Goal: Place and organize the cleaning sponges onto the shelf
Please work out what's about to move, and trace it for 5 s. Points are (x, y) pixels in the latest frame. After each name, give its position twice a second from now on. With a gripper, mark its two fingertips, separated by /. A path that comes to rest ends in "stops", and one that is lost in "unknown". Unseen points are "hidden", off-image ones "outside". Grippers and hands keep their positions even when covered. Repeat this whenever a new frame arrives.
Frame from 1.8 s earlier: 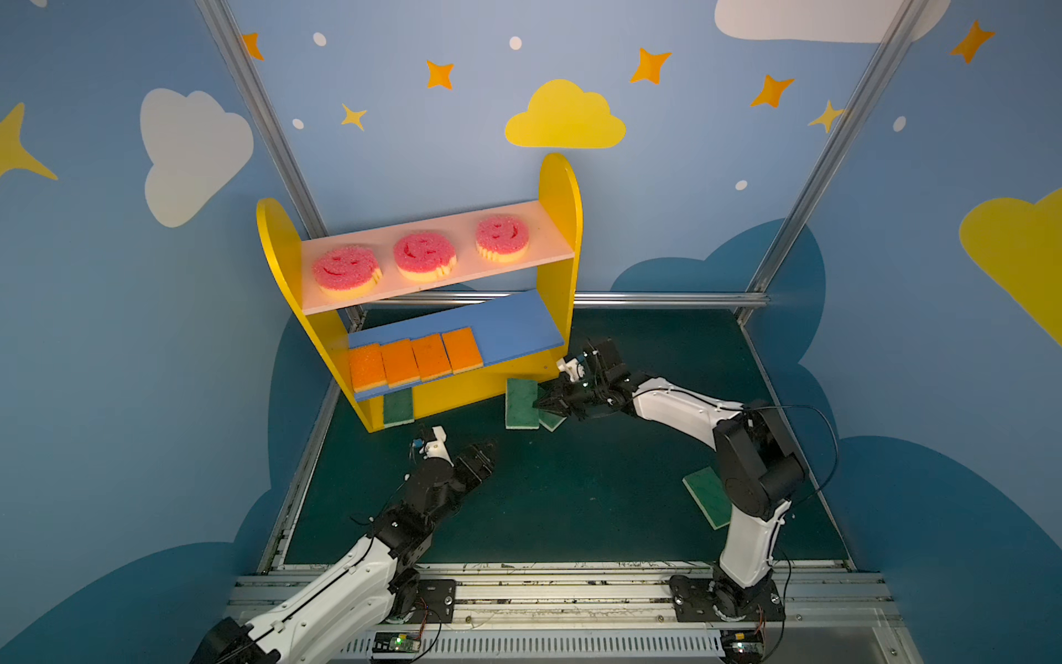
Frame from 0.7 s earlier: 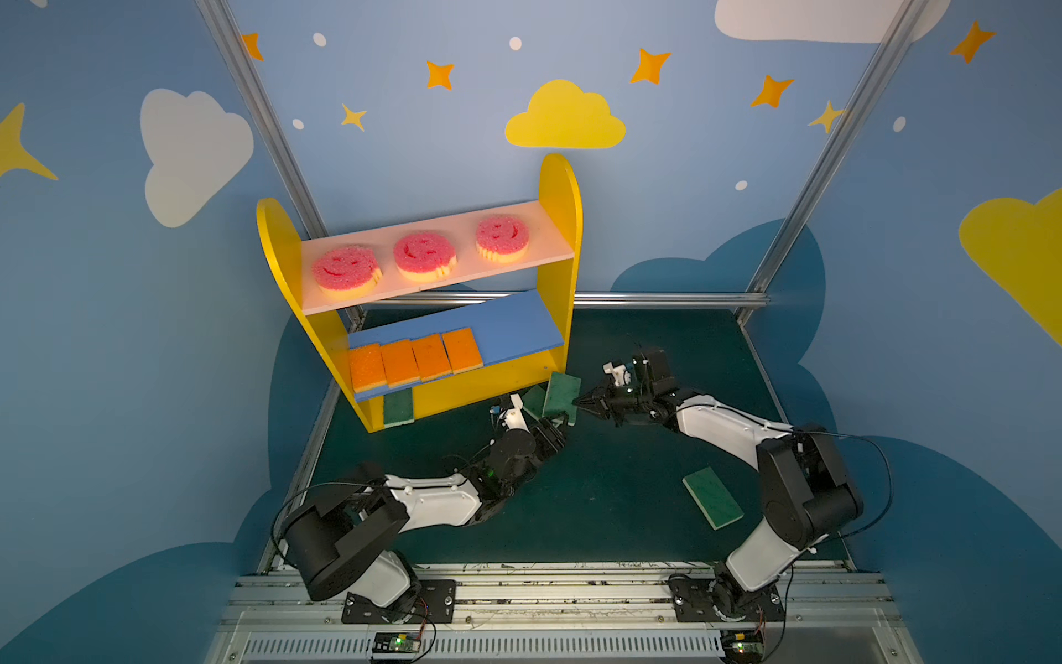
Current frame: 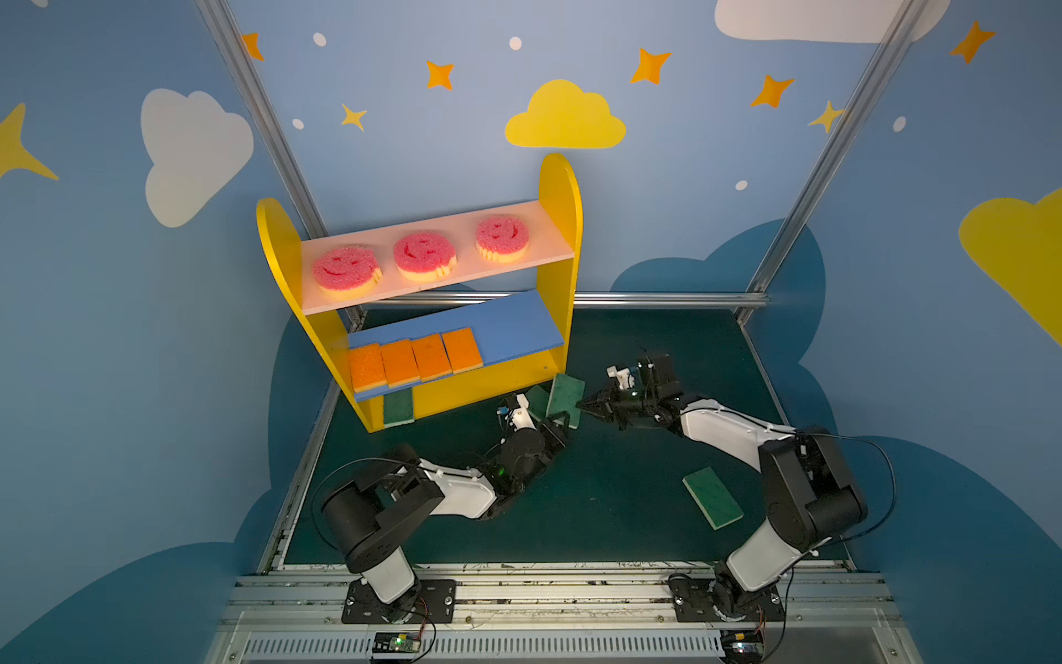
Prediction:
green rectangular sponge: (564, 400) (556, 405) (495, 415) (455, 420) (438, 418) (434, 410) (426, 404) (422, 402) stops
robot's left gripper: (562, 417)/(566, 414) (555, 420)/(556, 419) (497, 433)/(497, 433) (459, 435)/(460, 434) (443, 428)/(443, 428) (438, 420)/(438, 419) (429, 417)/(430, 417) (425, 414)/(425, 414) (419, 409)/(419, 406) (425, 408)/(425, 400) (427, 405)/(427, 405)

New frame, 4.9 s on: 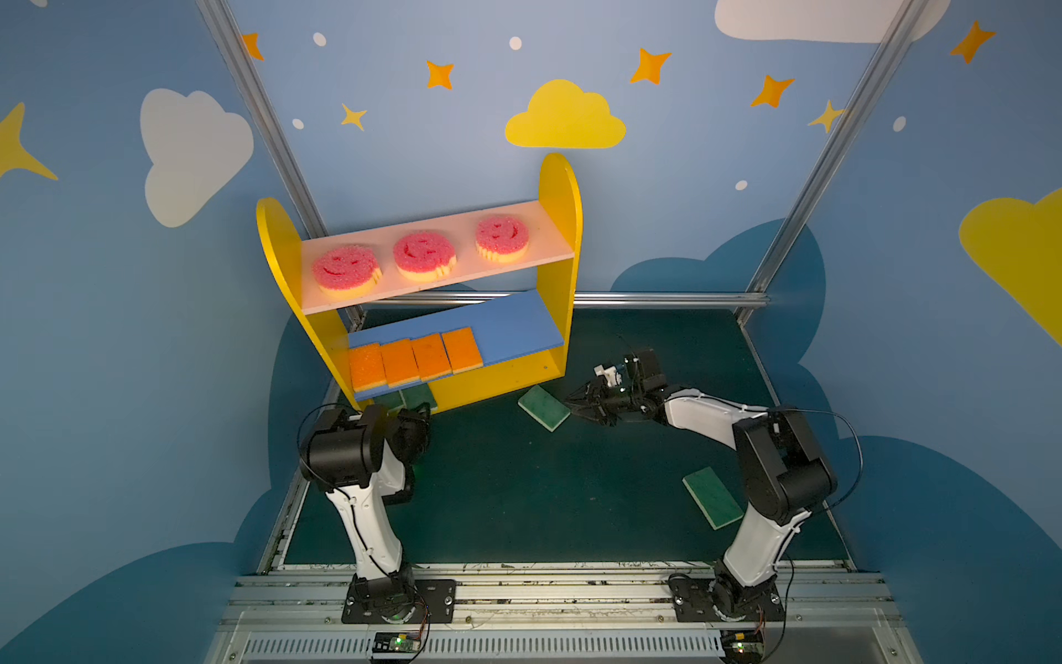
robot's left gripper: (426, 405)/(426, 405) (433, 402)/(433, 402) (436, 404)/(436, 403) (432, 410)/(433, 392) (420, 419)/(428, 394) (414, 404)/(414, 404) (430, 422)/(430, 422) (433, 420)/(433, 420) (432, 415)/(432, 414) (438, 416)/(446, 399) (440, 444)/(454, 425)

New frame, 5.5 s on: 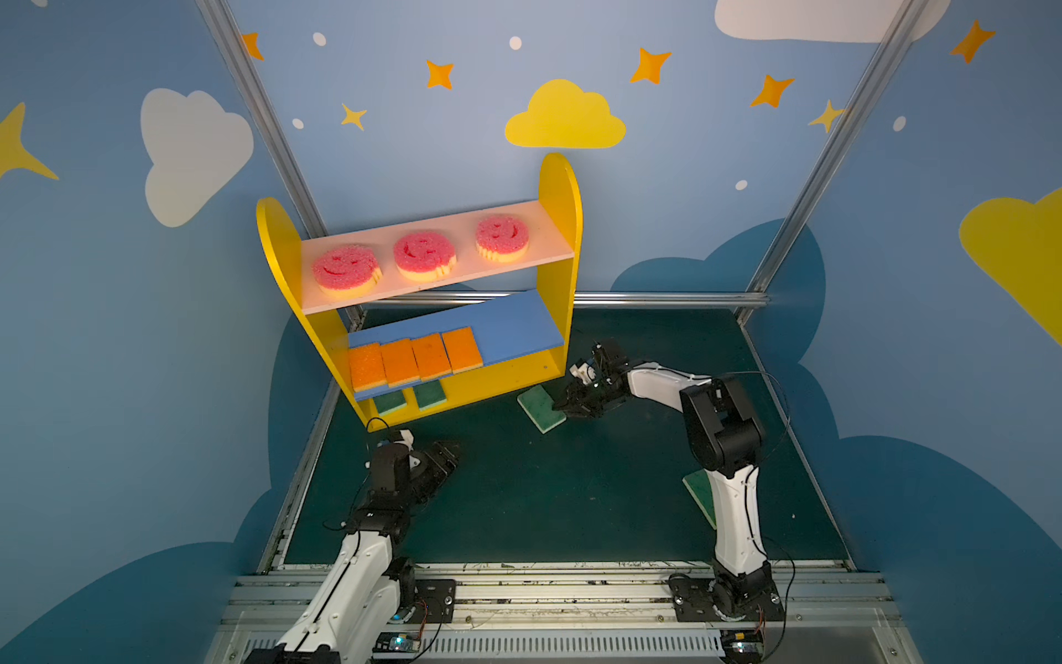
green rectangular sponge: (541, 408) (548, 405) (560, 402) (569, 402) (569, 399) (561, 397) (564, 395) (557, 394) (530, 394) (503, 395) (489, 395)
robot's left gripper: (445, 465)/(461, 445) (449, 470)/(466, 449) (473, 462)/(493, 448) (505, 454)/(529, 446) (541, 437)/(561, 431) (558, 420)/(573, 414) (562, 411)/(570, 407) (565, 401)/(566, 400) (524, 415)/(525, 414) (499, 407)/(499, 406) (484, 393)/(485, 392)
robot's right gripper: (554, 408)/(563, 414) (559, 415)/(559, 415) (576, 412)/(576, 412) (585, 413)/(585, 413) (584, 410)/(584, 410) stops

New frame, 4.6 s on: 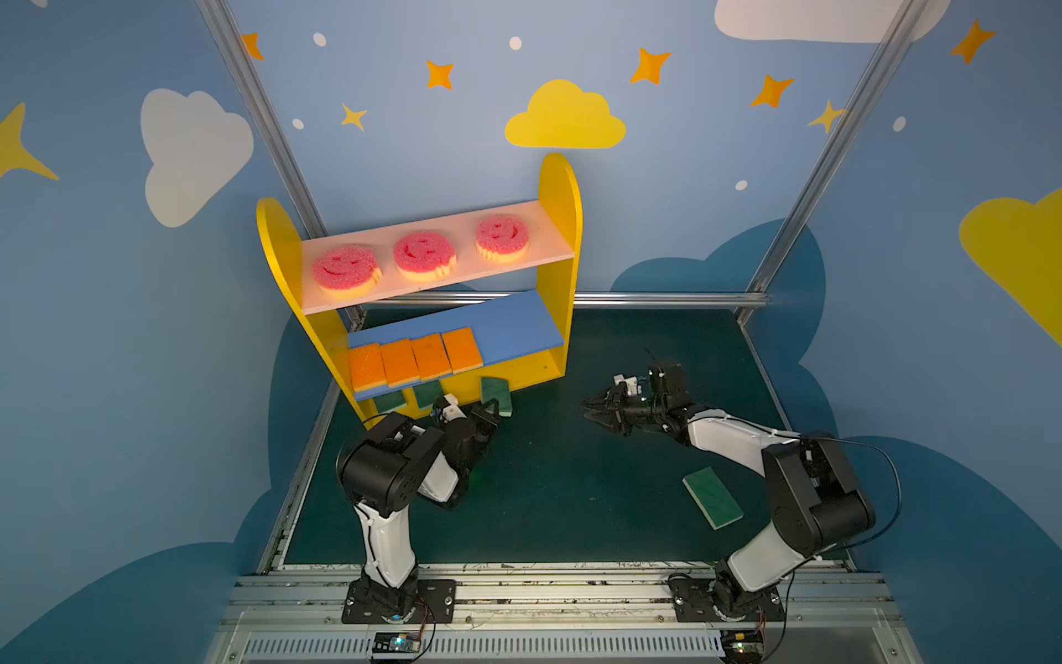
green rectangular sponge: (496, 395) (486, 395) (484, 395) (484, 399) stops
robot's left gripper: (494, 402)/(494, 401) (483, 398)/(483, 398) (482, 405)/(489, 389) (486, 418)/(497, 396) (484, 426)/(494, 405) (485, 426)/(493, 404) (484, 425)/(491, 403) (483, 425)/(490, 403) stops
robot's right gripper: (582, 404)/(585, 414) (578, 406)/(581, 416) (576, 404)/(579, 415) (559, 409)/(563, 420) (527, 416)/(532, 426) (503, 419)/(507, 427) (496, 418)/(497, 419) (493, 415)/(496, 421) (488, 421)/(494, 431) (490, 426)/(490, 427) (492, 420)/(492, 420)

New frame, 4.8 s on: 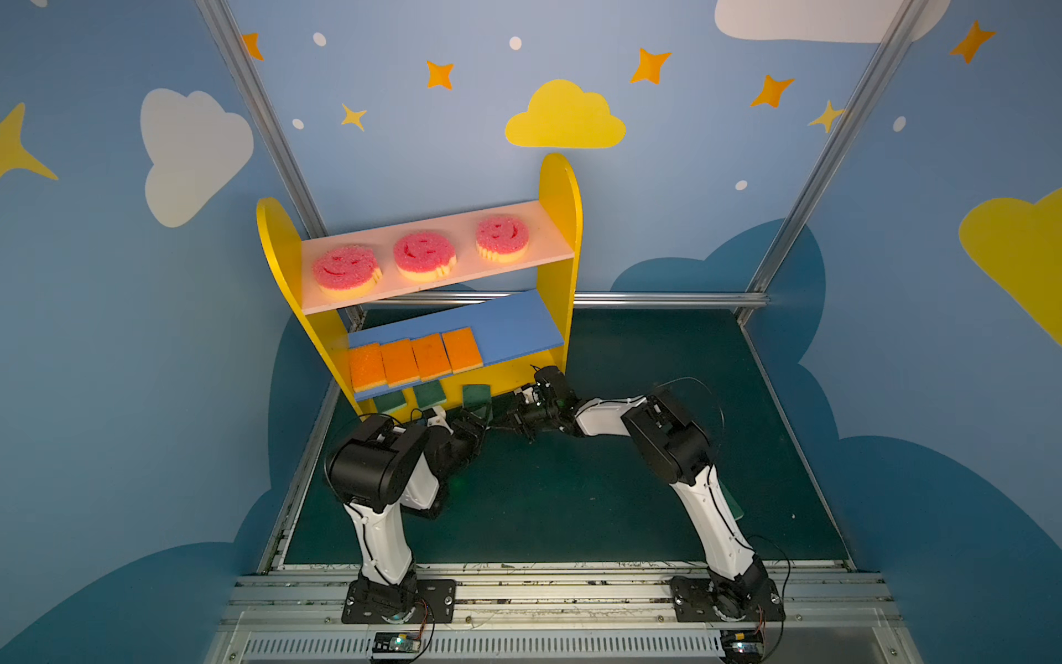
green rectangular sponge: (478, 405) (473, 396) (467, 388) (464, 385) (463, 383) (456, 385) (448, 388) (446, 388) (443, 390) stops
robot's left gripper: (483, 427)/(489, 405) (471, 428)/(483, 405) (430, 443)/(449, 417) (427, 452)/(446, 425) (427, 456)/(445, 428) (426, 443)/(447, 417) (420, 411)/(447, 391) stops
robot's right gripper: (491, 425)/(491, 425) (487, 412)/(487, 412) (482, 401)/(482, 401) (472, 394)/(472, 394) (476, 393)/(476, 393) (469, 398)/(469, 398) (460, 402)/(460, 402) (461, 402)/(461, 402) (457, 404)/(457, 404) stops

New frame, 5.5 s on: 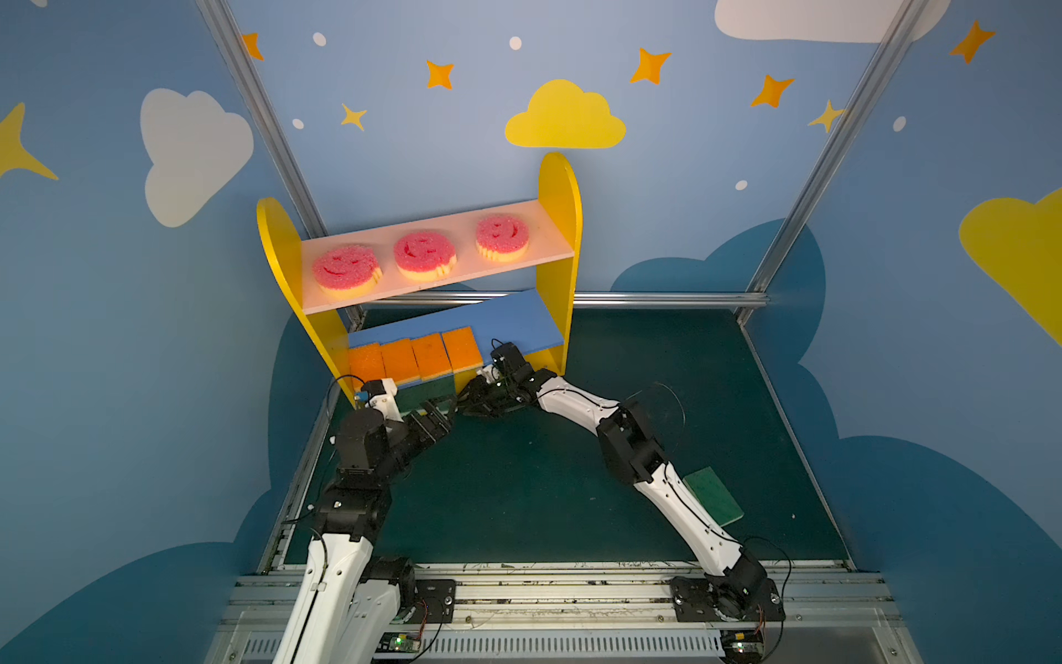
robot's left gripper: (430, 416)/(455, 398) (455, 439)/(455, 439) (452, 439)/(452, 439) (449, 424)/(449, 424) (451, 411)/(451, 411) (451, 402)/(451, 402) (447, 413)/(450, 403) (470, 430)/(483, 411) (501, 436)/(531, 422) (508, 445)/(540, 434) (509, 443)/(542, 432)
robot's right gripper: (452, 402)/(463, 411) (486, 403)/(495, 411) (515, 410)/(522, 417) (532, 406)/(538, 414) (533, 405)/(539, 412) (535, 406)/(541, 413) (541, 397)/(547, 405) (591, 393)/(601, 405) (645, 435)/(659, 450) (684, 463)/(703, 480) (683, 478)/(699, 493)

